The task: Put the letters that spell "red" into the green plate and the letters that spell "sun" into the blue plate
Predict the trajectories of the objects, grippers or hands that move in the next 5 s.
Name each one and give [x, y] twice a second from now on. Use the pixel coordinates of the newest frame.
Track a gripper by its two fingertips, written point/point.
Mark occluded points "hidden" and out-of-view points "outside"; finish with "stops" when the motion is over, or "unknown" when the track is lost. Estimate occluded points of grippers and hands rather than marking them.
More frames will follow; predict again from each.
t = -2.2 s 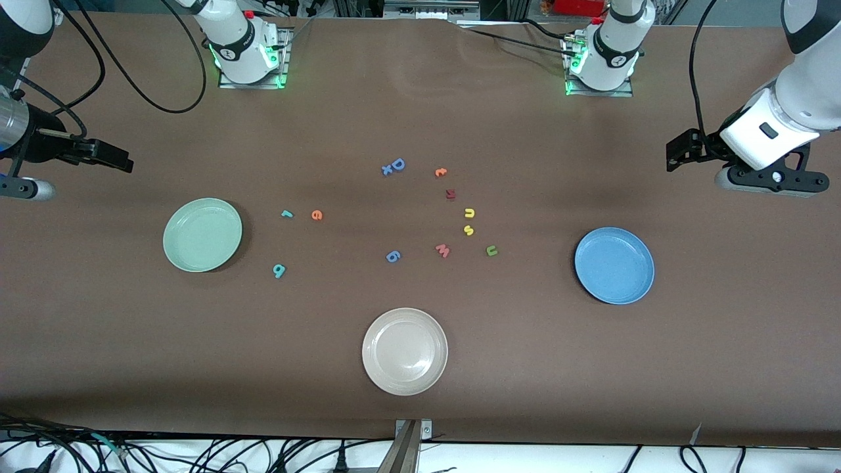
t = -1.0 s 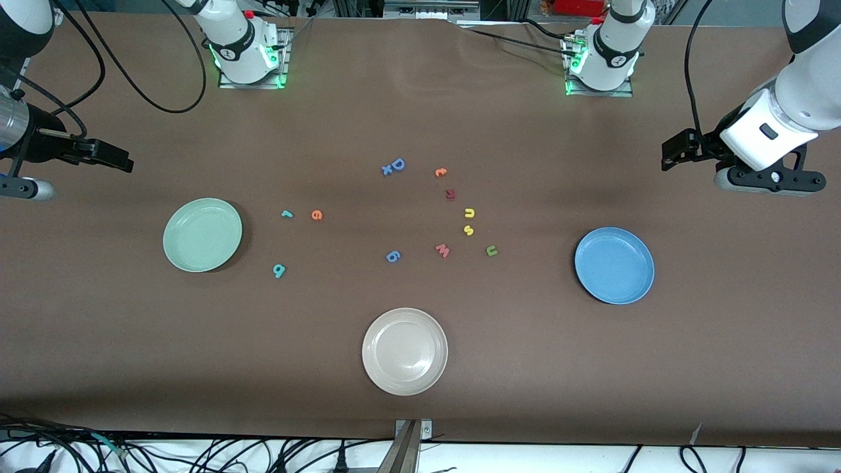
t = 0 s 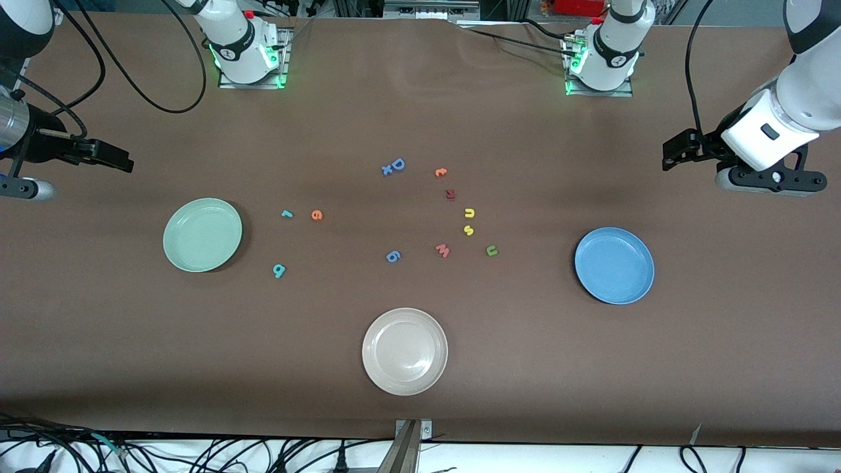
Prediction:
robot's left gripper: [665, 166]/[715, 170] [664, 167]/[713, 171] [663, 167]/[713, 171] [669, 172]/[718, 175] [668, 172]/[716, 175] [665, 170]/[714, 174] [665, 171]/[713, 174] [664, 171]/[713, 174] [661, 170]/[709, 174] [620, 182]/[667, 182] [543, 218]/[584, 208]
robot's right gripper: [82, 160]/[130, 167] [82, 160]/[130, 167] [82, 160]/[130, 167] [82, 160]/[130, 167] [82, 160]/[130, 167] [82, 160]/[130, 167] [82, 160]/[130, 167] [82, 160]/[130, 167] [82, 160]/[130, 167] [84, 162]/[132, 168] [100, 182]/[147, 188]

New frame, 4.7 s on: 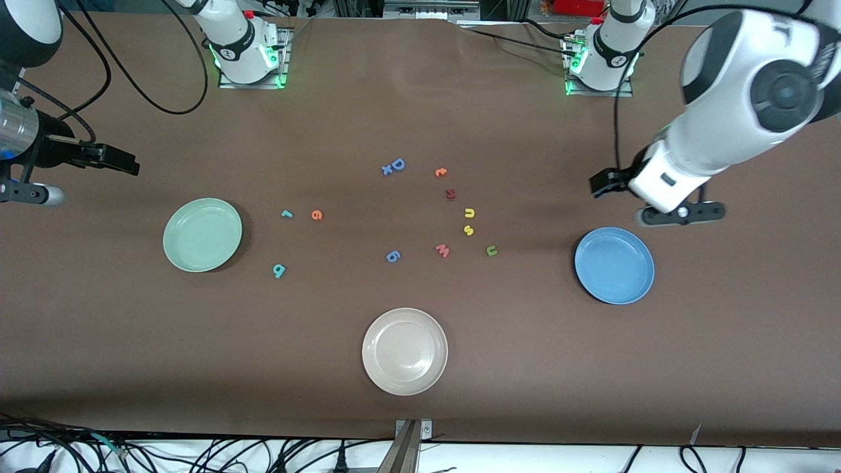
robot's left gripper: [595, 193]/[641, 190] [525, 230]/[565, 218] [490, 251]/[525, 239] [474, 251]/[506, 241] [470, 249]/[499, 240] [469, 253]/[496, 245] [470, 254]/[495, 246] [472, 253]/[492, 247] [480, 251]/[488, 248] [516, 247]/[526, 244] [590, 261]/[601, 261]
robot's right gripper: [88, 164]/[136, 170] [118, 198]/[164, 202] [178, 230]/[217, 236] [251, 229]/[285, 244] [281, 218]/[312, 234] [289, 222]/[316, 239] [298, 216]/[324, 233] [305, 211]/[329, 227] [311, 214]/[326, 224] [313, 217]/[321, 222] [275, 214]/[284, 220]

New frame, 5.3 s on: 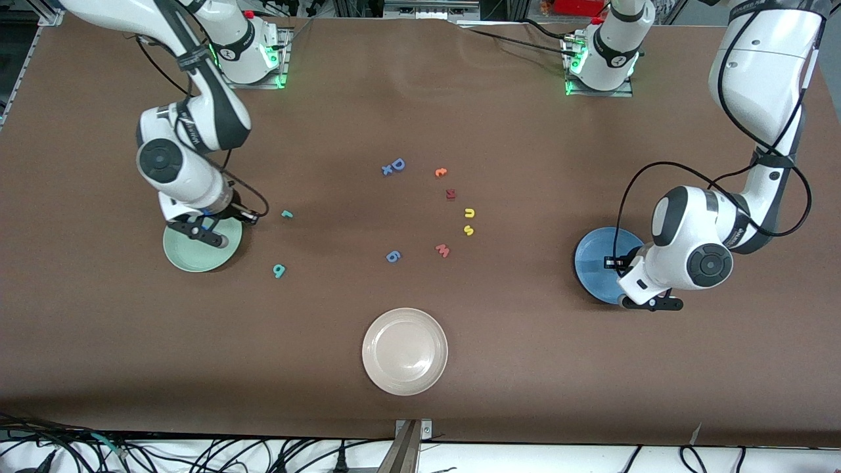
robot's left gripper: [612, 262]/[622, 262] [600, 265]/[613, 266] [581, 254]/[617, 257] [510, 239]/[546, 232] [469, 235]/[502, 224] [457, 229]/[489, 220] [455, 232]/[485, 225] [457, 232]/[481, 227] [462, 232]/[470, 230] [482, 234]/[491, 232] [537, 248]/[547, 247]
robot's right gripper: [243, 217]/[253, 221] [201, 221]/[211, 224] [180, 220]/[198, 225] [186, 220]/[211, 228] [241, 223]/[263, 233] [275, 223]/[296, 233] [279, 214]/[300, 224] [280, 208]/[298, 217] [282, 210]/[295, 217] stops

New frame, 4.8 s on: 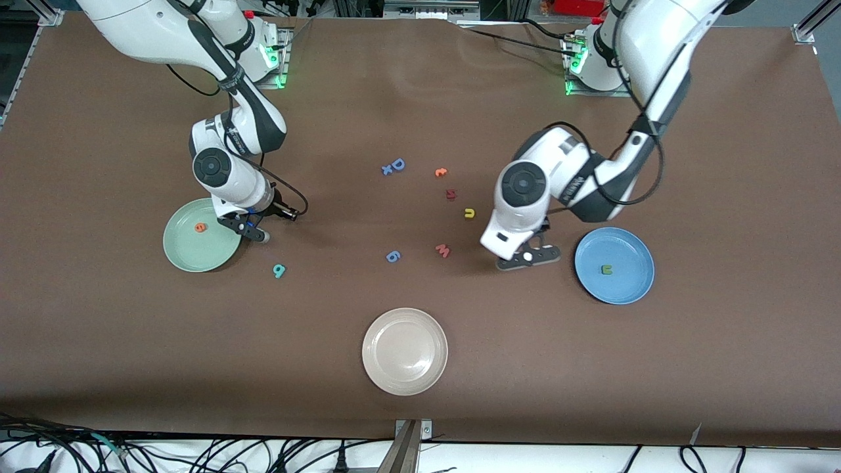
robot's left gripper: [513, 240]/[523, 238] [580, 257]/[590, 257] [601, 256]/[610, 256] [592, 250]/[611, 251] [569, 243]/[606, 247] [514, 228]/[551, 227] [458, 215]/[493, 214] [451, 206]/[484, 207] [451, 205]/[483, 208] [456, 210]/[478, 213] [461, 212]/[473, 213]
robot's right gripper: [282, 213]/[291, 217] [274, 216]/[282, 220] [238, 218]/[247, 221] [210, 220]/[220, 222] [215, 226]/[225, 228] [204, 228]/[226, 234] [221, 238]/[243, 244] [257, 257]/[278, 266] [263, 264]/[282, 274] [267, 265]/[285, 274] [275, 269]/[283, 273]

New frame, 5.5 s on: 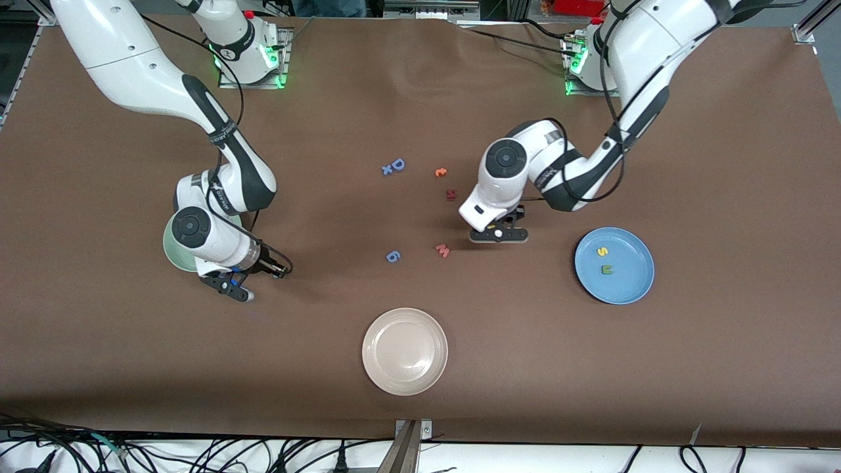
robot's left gripper: [486, 223]/[496, 223] [552, 241]/[562, 243] [624, 253]/[634, 258] [623, 258]/[635, 264] [612, 251]/[644, 269] [610, 233]/[649, 246] [648, 218]/[694, 230] [657, 208]/[704, 214] [668, 208]/[720, 212] [672, 184]/[724, 190] [674, 181]/[726, 186]
robot's right gripper: [272, 268]/[281, 272] [222, 254]/[232, 257] [179, 240]/[189, 242] [168, 240]/[189, 243] [176, 237]/[211, 247] [211, 221]/[244, 235] [159, 184]/[199, 196] [105, 168]/[150, 177] [101, 162]/[150, 168] [91, 162]/[140, 169] [90, 164]/[138, 171]

